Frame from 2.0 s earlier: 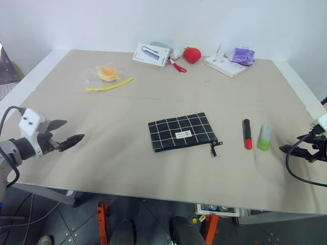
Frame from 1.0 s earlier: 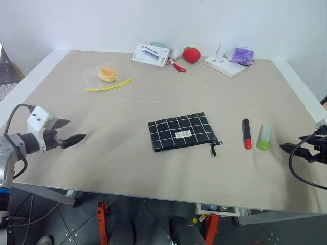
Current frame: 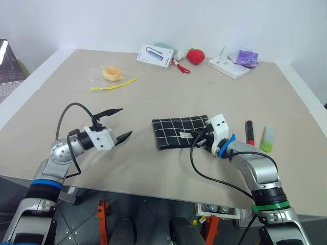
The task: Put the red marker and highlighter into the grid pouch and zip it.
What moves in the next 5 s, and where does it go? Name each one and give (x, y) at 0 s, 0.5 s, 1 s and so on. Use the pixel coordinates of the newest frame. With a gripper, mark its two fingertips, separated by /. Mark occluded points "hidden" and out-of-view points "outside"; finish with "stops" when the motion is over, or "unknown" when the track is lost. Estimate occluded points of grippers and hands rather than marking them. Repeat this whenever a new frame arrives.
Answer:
black grid pouch: (184, 132) (186, 133) (187, 133) (188, 132) (188, 133) (180, 138) (171, 139) (170, 139) (172, 140) stops
left gripper: (123, 109)/(132, 131) (155, 130)/(151, 150) (169, 125)/(164, 144) (173, 133)/(171, 136) (172, 134)/(170, 137) (166, 139)/(164, 142) (152, 145)/(151, 148) (151, 147)/(150, 149) (168, 136)/(162, 155) (170, 145)/(168, 148) (170, 145)/(169, 147)
right gripper: (191, 134)/(200, 129) (193, 133)/(200, 130) (195, 135)/(200, 132) (196, 136)/(201, 133) (195, 138)/(199, 135) (178, 140)/(181, 139) (195, 140)/(198, 138) (194, 144)/(196, 142) (195, 144)/(197, 142) (195, 144)/(197, 142) (198, 144)/(200, 142)

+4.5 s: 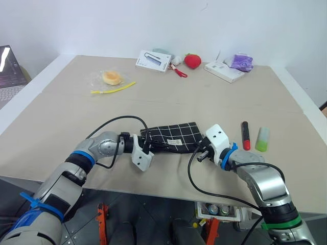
right gripper: (195, 144)/(197, 142) (199, 144)/(201, 142) (202, 144)/(204, 142) (202, 145)/(204, 143) (192, 147)/(194, 145) (179, 153)/(181, 151) (178, 156)/(180, 154) (191, 141)/(202, 138) (205, 127)/(224, 122) (230, 131)/(250, 129) (237, 137)/(251, 136)

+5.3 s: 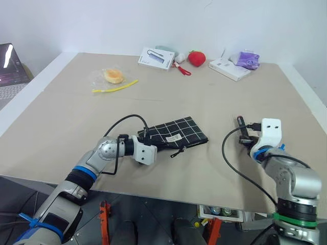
black grid pouch: (173, 135) (173, 135) (173, 135) (173, 135) (175, 133) (181, 127) (186, 132) stops
red and black marker: (245, 132) (219, 161) (218, 151) (212, 147) (183, 141) (186, 128) (195, 131) (197, 132) (198, 132) (198, 131) (199, 130)
green highlighter: hidden (267, 140) (268, 140) (267, 140) (268, 141) hidden (268, 140) (267, 140) (267, 140) (244, 135) (222, 135)
left gripper: (169, 142)/(168, 145) (170, 143)/(169, 145) (170, 143)/(169, 145) (170, 143)/(169, 145) (172, 144)/(172, 146) (176, 139)/(176, 142) (177, 137)/(178, 140) (178, 137)/(178, 140) (177, 137)/(178, 140) (178, 137)/(179, 139) (180, 136)/(180, 138)
right gripper: (242, 138)/(248, 137) (224, 168)/(227, 161) (222, 157)/(225, 150) (216, 152)/(219, 146) (189, 145)/(191, 140) (188, 142)/(193, 121) (236, 134)/(256, 127) (251, 136)/(270, 135) (254, 141)/(270, 140) (240, 142)/(249, 137) (222, 142)/(227, 132)

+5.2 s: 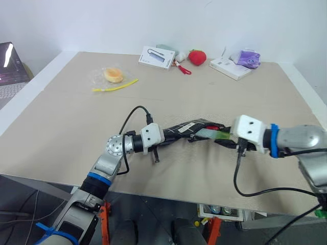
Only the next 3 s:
black grid pouch: (189, 132) (188, 133) (188, 133) (188, 133) (191, 132) (188, 139) (183, 141)
green highlighter: (213, 134) (204, 136) (200, 135) (196, 134) hidden hidden hidden
left gripper: (180, 135)/(181, 138) (181, 135)/(182, 138) (182, 135)/(183, 137) (183, 134)/(183, 137) (183, 134)/(183, 137) (173, 131)/(181, 149) (152, 117)/(159, 136)
right gripper: (214, 141)/(219, 130) (205, 142)/(209, 133) (203, 141)/(206, 135) (201, 140)/(203, 137) (245, 127)/(246, 124) (229, 125)/(244, 107) (235, 126)/(253, 112)

